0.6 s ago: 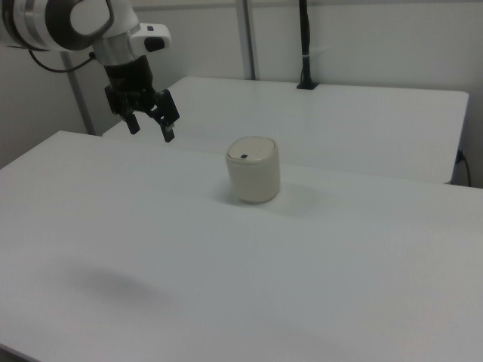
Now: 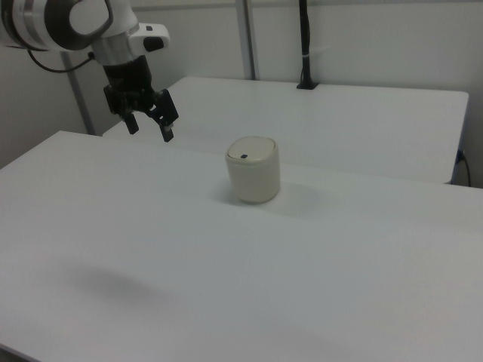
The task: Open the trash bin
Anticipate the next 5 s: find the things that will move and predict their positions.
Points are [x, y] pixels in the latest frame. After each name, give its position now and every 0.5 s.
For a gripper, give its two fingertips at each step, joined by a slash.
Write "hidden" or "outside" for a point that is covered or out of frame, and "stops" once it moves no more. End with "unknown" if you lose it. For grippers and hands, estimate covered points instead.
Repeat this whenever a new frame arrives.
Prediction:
gripper: [169, 139]/[138, 132] [169, 138]/[137, 132] [168, 139]/[136, 133] [174, 139]/[137, 137] [198, 133]/[181, 132] [228, 131]/[227, 131] [242, 138]/[242, 137] [240, 145]/[239, 145] [242, 147]/[242, 147] stops

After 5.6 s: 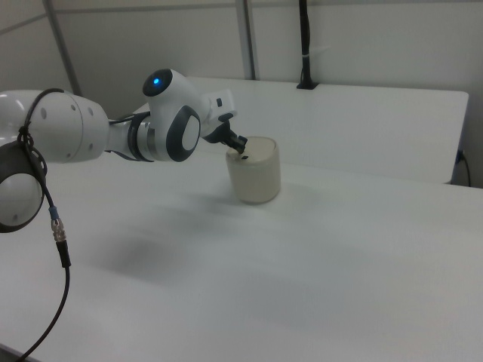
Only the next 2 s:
cream trash bin lid: [252, 150] [252, 136] [253, 124] stops
gripper: [243, 150]/[242, 150] [240, 144]/[240, 143] [204, 121]/[203, 120] [163, 130]/[153, 121] [155, 133]/[131, 120]

